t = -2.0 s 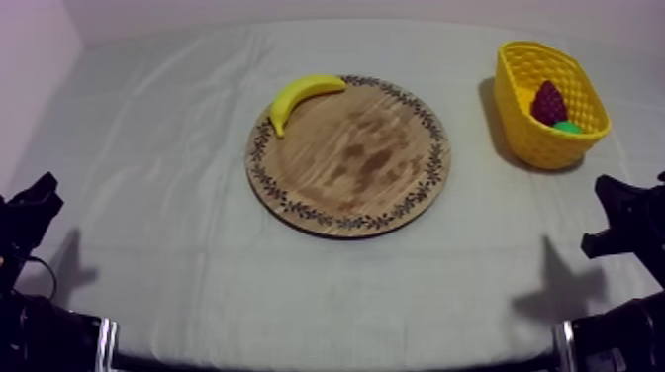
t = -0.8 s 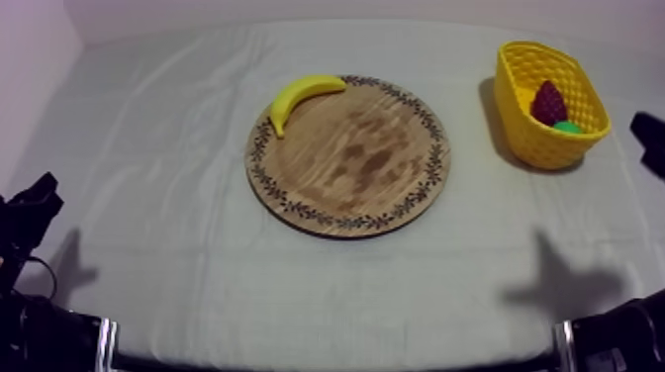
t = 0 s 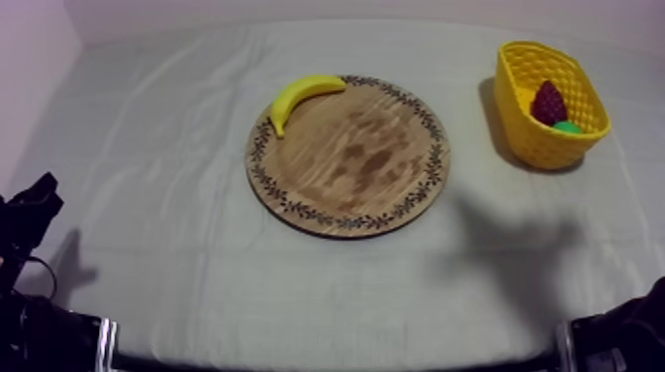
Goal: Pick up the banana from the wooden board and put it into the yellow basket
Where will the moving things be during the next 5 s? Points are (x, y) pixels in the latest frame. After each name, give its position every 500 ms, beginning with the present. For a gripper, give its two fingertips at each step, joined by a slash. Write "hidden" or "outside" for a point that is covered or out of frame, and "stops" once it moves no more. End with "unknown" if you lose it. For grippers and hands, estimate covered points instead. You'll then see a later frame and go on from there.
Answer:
robot's right gripper: outside outside outside outside (351, 21)/(362, 22) (301, 20)/(381, 25) (287, 35)/(363, 38) (275, 68)/(344, 68) (273, 83)/(337, 80) (273, 95)/(334, 88) (276, 105)/(334, 96)

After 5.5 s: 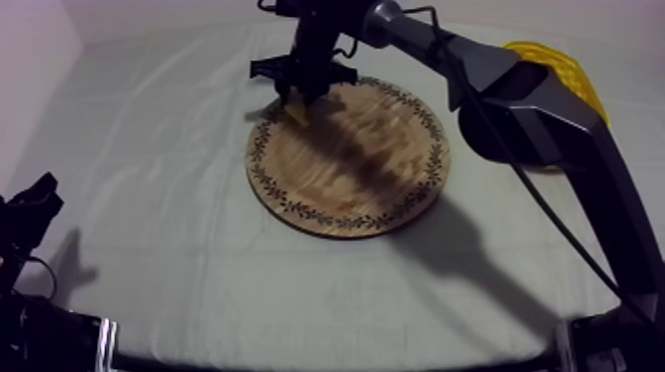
yellow banana: (298, 98) (301, 79) (364, 40) (504, 38) (576, 63) (575, 69) (550, 102) (542, 114) (538, 118) stops
robot's right gripper: (295, 99)/(320, 93) (298, 81)/(321, 76) (363, 35)/(390, 30) (522, 57)/(546, 52) (583, 85)/(605, 84) (575, 89)/(597, 88) (572, 88)/(600, 86) (600, 105)/(602, 105) (602, 151)/(603, 151) (590, 208)/(590, 207) (607, 198)/(607, 198)

